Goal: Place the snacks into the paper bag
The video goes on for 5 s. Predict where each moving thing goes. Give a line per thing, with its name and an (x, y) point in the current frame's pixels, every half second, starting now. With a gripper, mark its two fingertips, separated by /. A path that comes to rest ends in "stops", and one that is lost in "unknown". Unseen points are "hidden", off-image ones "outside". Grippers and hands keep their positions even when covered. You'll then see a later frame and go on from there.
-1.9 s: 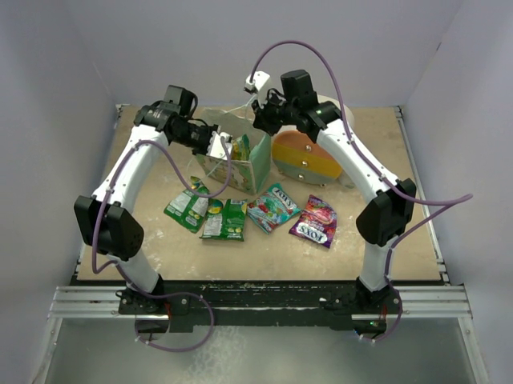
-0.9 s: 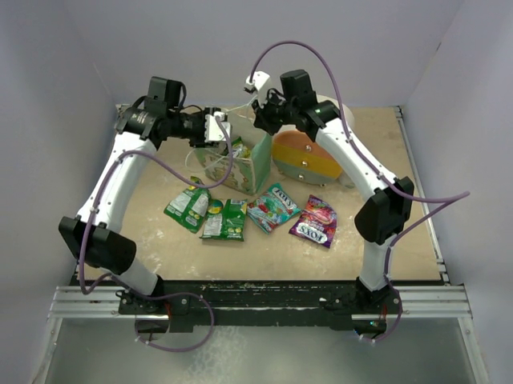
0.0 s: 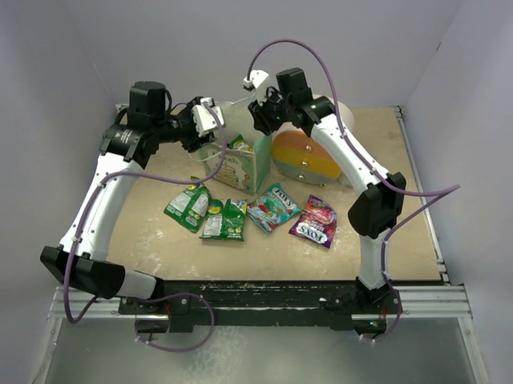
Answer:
purple snack packet: (315, 222) (315, 222) (315, 222) (315, 222) (315, 222) (315, 222) (316, 224) (306, 213) (287, 169) (260, 132) (240, 120)
robot's left gripper: (212, 119)/(217, 138) (190, 116)/(202, 135) (170, 110)/(191, 129) (150, 145)/(175, 157) (149, 156)/(174, 166) stops
robot's right gripper: (255, 127)/(262, 118) (254, 125)/(268, 109) (265, 127)/(279, 108) (287, 181)/(295, 159) (308, 232)/(312, 212) (302, 235)/(306, 217) (304, 228)/(305, 222) (301, 216)/(301, 215) (284, 156)/(284, 155) (259, 112)/(259, 111) (230, 112)/(231, 111)

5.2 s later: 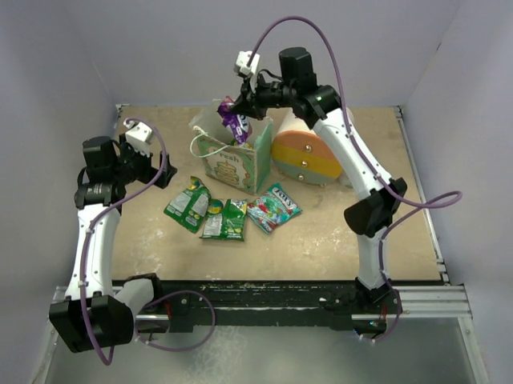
purple snack packet: (235, 121) (231, 120) (228, 125) (227, 131) (232, 141) stops
robot's right gripper: (231, 109)/(231, 108) (228, 109)/(228, 108) (223, 118)/(223, 117) (223, 119)/(224, 116) (224, 112)/(226, 107) (243, 127)/(248, 115) (276, 182)/(281, 163) (288, 208)/(295, 191) (290, 211)/(296, 195) (289, 211)/(290, 208) (295, 199)/(295, 199)

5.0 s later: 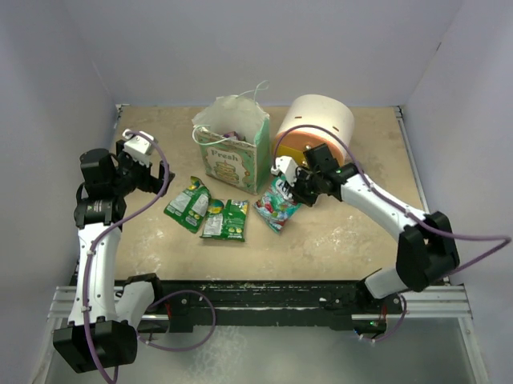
teal snack packet: (278, 204) (286, 183) (283, 144) (269, 111) (246, 92) (233, 101) (238, 111) (243, 121) (247, 127) (250, 132) (252, 133)
robot's left gripper: (147, 160)/(174, 173) (147, 158)/(173, 172) (147, 158)/(173, 172) (147, 158)/(173, 172) (146, 158)/(173, 172) (146, 159)/(173, 172) (146, 159)/(173, 172) (151, 168)/(175, 183) (153, 171)/(176, 187) (156, 182)/(177, 199) (162, 195)/(178, 210)
robot's right gripper: (295, 200)/(295, 200) (303, 178)/(303, 177) (309, 136)/(310, 135) (291, 91)/(292, 91) (260, 79)/(260, 78) (247, 89)/(247, 88) (252, 117)/(252, 116) (257, 117)/(258, 117) (256, 123)/(258, 118) (256, 130)/(261, 121) (282, 127)/(288, 118)

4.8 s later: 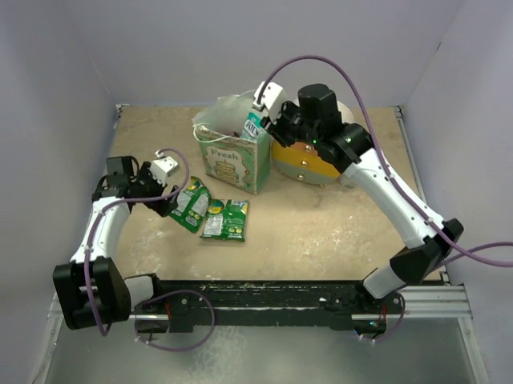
green snack packet: (189, 206) (189, 204) (190, 203) (189, 200) (181, 188) (169, 156) (177, 99) (219, 78) (239, 96) (245, 113) hidden
robot's left gripper: (159, 189)/(177, 205) (169, 196)/(181, 211) (177, 198)/(182, 207) (178, 205)/(179, 206) (170, 205)/(171, 206) (155, 165)/(155, 166) (155, 108)/(156, 108) (198, 80)/(199, 82) (221, 90)/(222, 91) (225, 101)/(225, 102) (226, 104)/(226, 114)
robot's right gripper: (268, 129)/(274, 119) (302, 126)/(311, 117) (305, 126)/(314, 117) (303, 126)/(312, 117) (307, 128)/(316, 119) (305, 128)/(314, 119) (305, 128)/(314, 119) (308, 127)/(318, 117) (315, 126)/(325, 116) stops

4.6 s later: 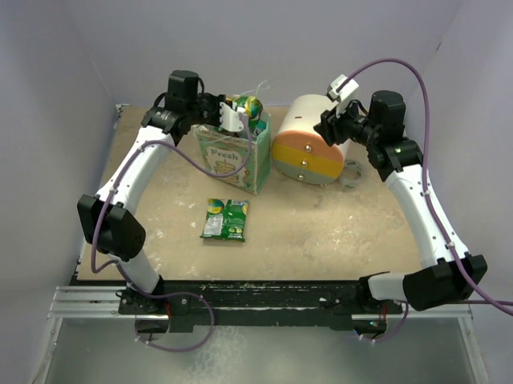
green snack packet: (225, 220) (225, 220) (225, 220) (225, 220) (226, 220) (226, 220) (229, 219) (231, 217) (234, 214) (242, 201) (247, 178)
robot's left gripper: (225, 103)/(225, 104) (225, 101)/(225, 113) (200, 83)/(209, 115) (199, 172)/(203, 205) (209, 217)/(207, 244) (209, 222)/(207, 244) (210, 226)/(210, 236) (209, 227)/(209, 229) (212, 214)/(212, 214) (221, 186)/(221, 186) (230, 173)/(230, 173)
robot's right gripper: (315, 126)/(326, 116) (314, 126)/(325, 116) (313, 129)/(325, 117) (309, 148)/(325, 132) (319, 152)/(339, 135) (320, 150)/(340, 133) (315, 153)/(334, 137) (312, 150)/(329, 134) (290, 156)/(299, 133) (266, 185)/(264, 158) (267, 191)/(265, 164)

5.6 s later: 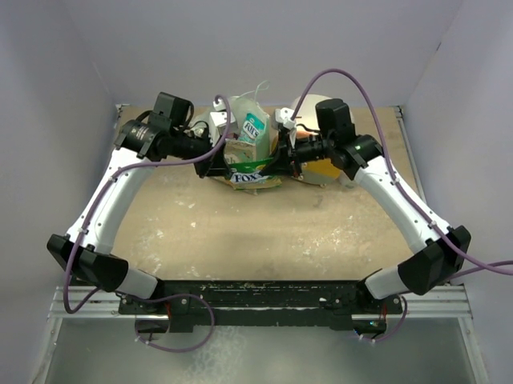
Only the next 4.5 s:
green snack packet: (252, 174) (255, 137) (254, 101) (240, 89) (231, 106) (231, 115) (234, 118) (237, 120) (240, 125) (247, 130)
robot's left gripper: (233, 174)/(233, 174) (210, 158)/(217, 180) (171, 138)/(191, 164) (157, 143)/(181, 164) (156, 146)/(180, 168) stops
robot's right gripper: (260, 171)/(260, 171) (264, 145)/(264, 144) (267, 91)/(268, 90) (249, 83)/(250, 82) (238, 99)/(238, 99) (238, 103)/(238, 102) (242, 108)/(242, 107) (246, 111)/(246, 110) (246, 113)/(249, 107) (247, 110)/(252, 101)

